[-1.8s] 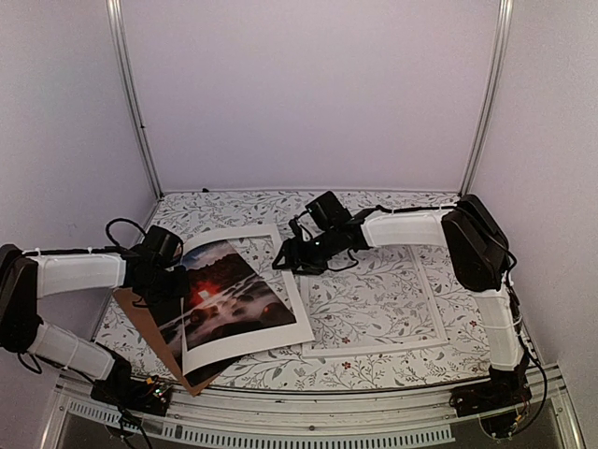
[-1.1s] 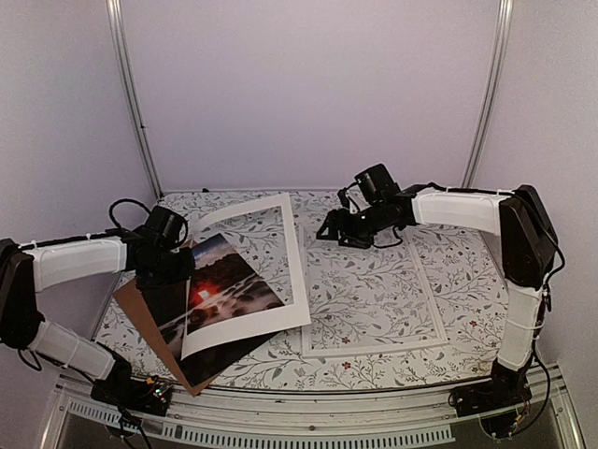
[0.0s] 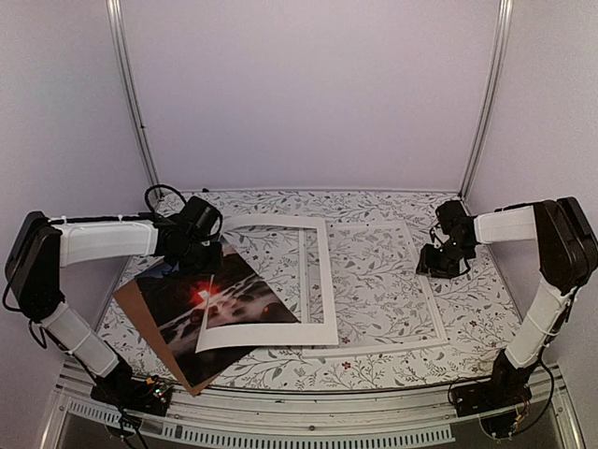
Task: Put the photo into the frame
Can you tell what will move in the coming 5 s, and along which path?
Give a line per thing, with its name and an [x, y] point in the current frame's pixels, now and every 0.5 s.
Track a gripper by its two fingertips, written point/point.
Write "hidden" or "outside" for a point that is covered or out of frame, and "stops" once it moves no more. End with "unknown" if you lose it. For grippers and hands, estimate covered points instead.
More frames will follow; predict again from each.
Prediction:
white mat board: [268, 278] [278, 274] [300, 279] [321, 285] [328, 287] [328, 287] [328, 287] [330, 287] [333, 287] stops
white picture frame: [363, 283] [352, 287] stops
sunset landscape photo: [211, 302] [200, 300] [196, 300] stops
brown backing board: [202, 307] [195, 307] [189, 307] stops
robot's left gripper: [214, 267]/[215, 267] [224, 261]/[225, 261] [248, 259]/[249, 259] [270, 264]/[273, 264] [270, 268]/[288, 270] [259, 275]/[278, 275] [264, 279]/[280, 277] [267, 288]/[279, 285] [274, 290]/[278, 289] [278, 286]/[278, 286] [278, 279]/[278, 279]
robot's right gripper: [417, 272]/[431, 276] [402, 285]/[417, 288] [398, 279]/[420, 284] [407, 266]/[430, 271] [406, 267]/[428, 272] [404, 270]/[426, 274] [404, 272]/[425, 276] stops

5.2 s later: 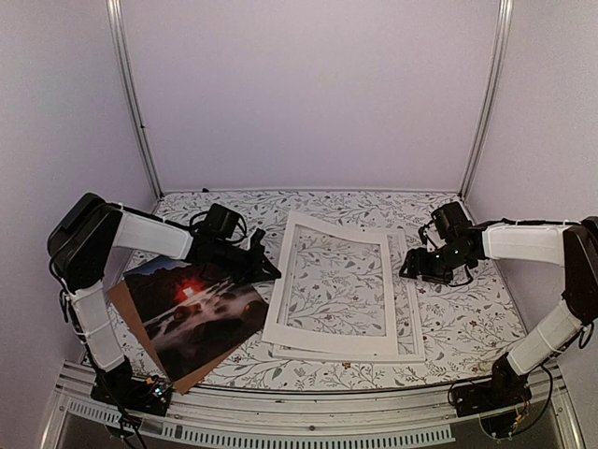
white mat board: [335, 283] [344, 281] [348, 281] [348, 283] [348, 286] stops
robot's left gripper: [281, 277]/[281, 277] [290, 274]/[290, 274] [296, 274]/[296, 274] [292, 279]/[294, 278] [294, 284]/[296, 283] [292, 285]/[297, 283] [280, 282]/[291, 279] [210, 282]/[233, 278] [162, 294]/[188, 281] [139, 300]/[167, 282] [139, 321]/[164, 301]
robot's right gripper: [401, 274]/[422, 278] [404, 269]/[427, 273] [411, 268]/[434, 271] [412, 266]/[435, 270] [411, 267]/[435, 271] [411, 267]/[434, 271] [410, 267]/[433, 270] [339, 259]/[362, 255] [245, 287]/[267, 280] [238, 295]/[260, 289] [236, 292]/[257, 288]

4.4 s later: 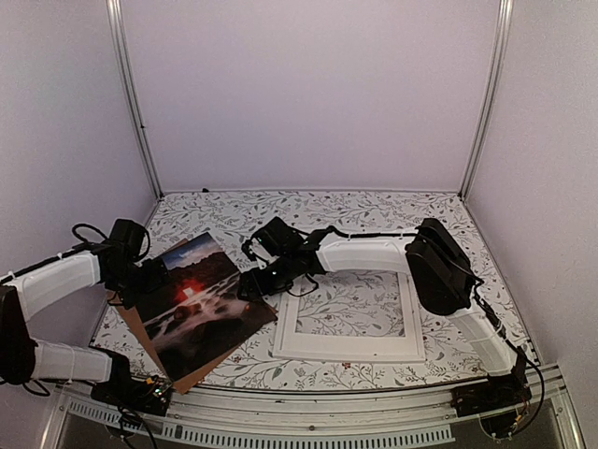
sunset landscape photo: [195, 300] [195, 300] [197, 298] [202, 295] [208, 292] [236, 264] [303, 197] [329, 201] [310, 233] [301, 258] [297, 282]
robot's left gripper: [141, 298]/[168, 280] [138, 320]/[164, 301] [144, 318]/[164, 300] [152, 313]/[167, 299] [155, 313]/[170, 299] [165, 270]/[184, 256] [207, 236]/[228, 223] [226, 235]/[248, 223] [222, 227]/[243, 208] [231, 234]/[252, 212] [236, 250]/[255, 229]
robot's right gripper: [239, 296]/[261, 290] [236, 292]/[257, 288] [238, 290]/[255, 289] [244, 289]/[255, 289] [247, 287]/[251, 287] [262, 247]/[264, 247] [328, 181]/[331, 181] [343, 191]/[346, 190] [302, 237]/[307, 234] [275, 256]/[283, 252] [259, 271]/[271, 265]

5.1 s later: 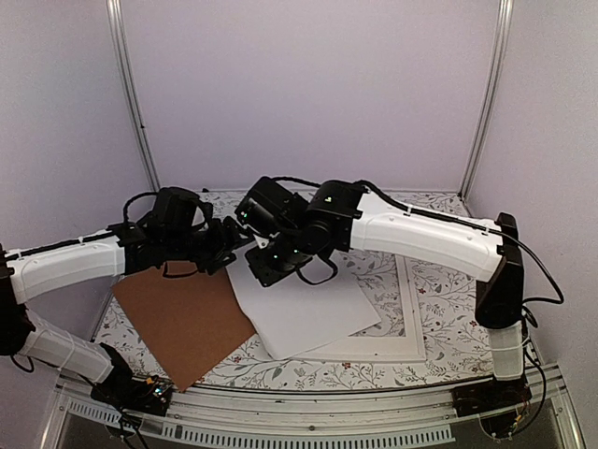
robot's left gripper: [237, 257]/[255, 238] [227, 281]/[248, 267] [231, 304]/[249, 295] [240, 308]/[250, 302] [246, 306]/[246, 306] [247, 283]/[247, 283] [246, 270]/[246, 270] [242, 284]/[242, 284] [240, 295]/[243, 294] [236, 297]/[242, 294] [236, 298]/[245, 293]
robot's right gripper: [255, 273]/[268, 266] [307, 283]/[328, 275] [317, 272]/[337, 268] [314, 280]/[332, 276] [315, 282]/[333, 278] [332, 267]/[352, 265] [351, 260]/[371, 258] [340, 267]/[358, 266] [299, 294]/[315, 291] [297, 293]/[313, 291] [292, 296]/[307, 293]

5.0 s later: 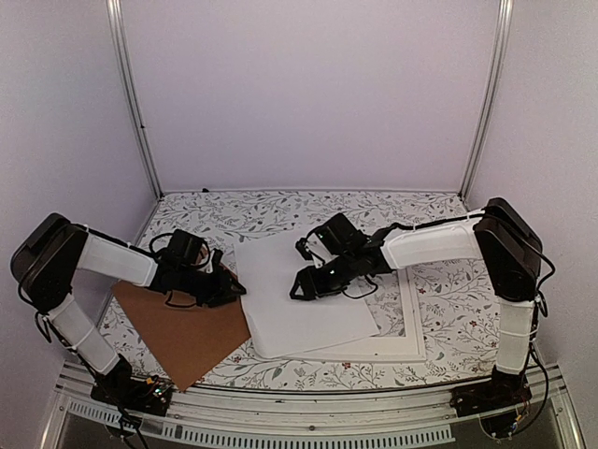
robot's right gripper: [291, 296]/[306, 294] [312, 275]/[336, 274] [331, 259]/[358, 259] [329, 264]/[353, 265] [326, 264]/[349, 266] [326, 265]/[349, 267] [325, 267]/[346, 271] [327, 270]/[344, 274] [328, 271]/[339, 275] [329, 269]/[339, 274] [332, 264]/[341, 269]

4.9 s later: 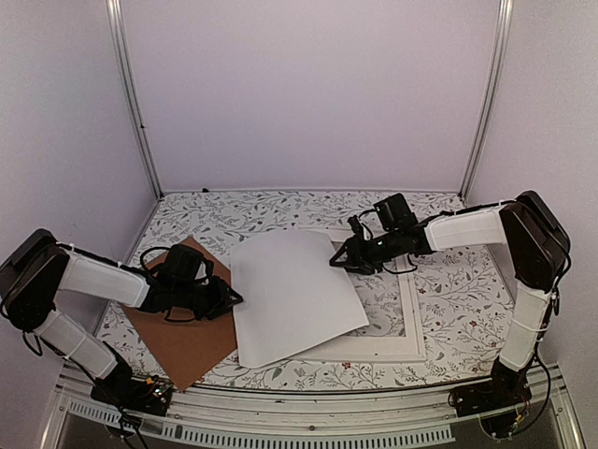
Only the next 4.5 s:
sunset landscape photo: [292, 289] [293, 291] [292, 291] [290, 291] [289, 292] [301, 288] [346, 277] [357, 288] stops
robot's left gripper: [233, 307]/[241, 300] [232, 307]/[241, 300] [231, 305]/[239, 299] [229, 304]/[239, 298] [229, 303]/[238, 297] [227, 292]/[237, 286] [222, 281]/[238, 274] [222, 279]/[239, 273] [223, 283]/[240, 277] [226, 286]/[243, 281]
robot's right gripper: [331, 263]/[341, 268] [333, 265]/[342, 270] [329, 255]/[337, 263] [327, 257]/[333, 264] [329, 268]/[331, 270] [338, 262]/[338, 262] [393, 256]/[393, 256] [401, 266]/[401, 266] [396, 268]/[396, 268] [391, 265]/[391, 265]

